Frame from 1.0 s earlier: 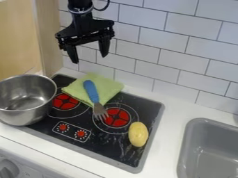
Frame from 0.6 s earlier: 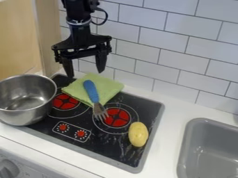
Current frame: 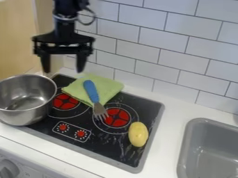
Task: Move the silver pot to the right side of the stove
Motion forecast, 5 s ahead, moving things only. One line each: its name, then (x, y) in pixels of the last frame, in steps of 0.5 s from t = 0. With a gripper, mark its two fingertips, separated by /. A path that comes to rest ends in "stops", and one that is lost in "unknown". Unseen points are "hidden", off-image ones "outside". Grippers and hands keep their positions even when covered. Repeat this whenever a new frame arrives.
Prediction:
silver pot: (25, 100) (25, 100) (25, 100) (24, 100) (23, 100) (22, 98) (27, 86) (79, 71) (112, 77) (135, 94) (145, 101)
yellow potato: (138, 134) (138, 134) (138, 134) (138, 134) (138, 134) (138, 134) (138, 134) (138, 134) (138, 134) (139, 135) (142, 138)
black robot gripper: (47, 73)/(80, 72) (33, 84)/(66, 80) (34, 96)/(65, 91) (41, 100)/(65, 97) (49, 102)/(59, 102) (48, 97)/(57, 99) (52, 82)/(61, 84) (104, 69)/(113, 73) (136, 79)/(145, 83) (159, 99)/(167, 103) (166, 109)/(176, 113)

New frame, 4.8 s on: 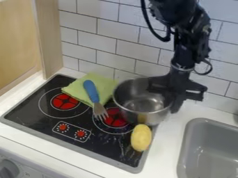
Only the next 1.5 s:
silver pot: (143, 101) (148, 101) (150, 101) (151, 101)
black robot gripper: (166, 108)/(174, 113) (167, 111)/(179, 114) (160, 111)/(184, 116) (162, 99)/(193, 104)

